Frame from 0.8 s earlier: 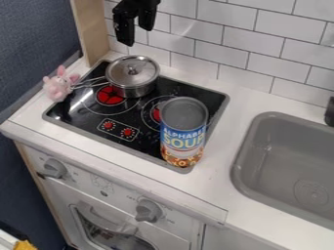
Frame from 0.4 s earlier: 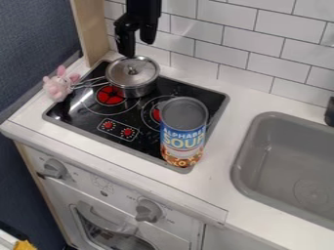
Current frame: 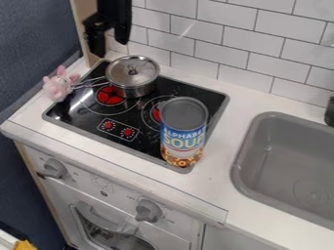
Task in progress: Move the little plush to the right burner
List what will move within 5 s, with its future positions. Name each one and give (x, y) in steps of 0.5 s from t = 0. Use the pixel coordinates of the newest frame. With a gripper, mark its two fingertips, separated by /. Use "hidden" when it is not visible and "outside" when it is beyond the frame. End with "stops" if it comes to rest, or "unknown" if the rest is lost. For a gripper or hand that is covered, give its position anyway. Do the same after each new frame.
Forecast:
pink plush bunny: (60, 86) (60, 86) (60, 86) (56, 86) (56, 87) (55, 86) (43, 69) (43, 43) (113, 30) (168, 69) (178, 89)
black robot gripper: (101, 57)/(123, 44) (54, 53)/(81, 39) (39, 74)/(67, 62) (40, 95)/(67, 84) (45, 100)/(65, 89) (46, 100)/(60, 89) (34, 82)/(48, 69) (35, 56)/(50, 42) (101, 44)/(118, 32) (153, 77)/(171, 73) (163, 96)/(184, 94)

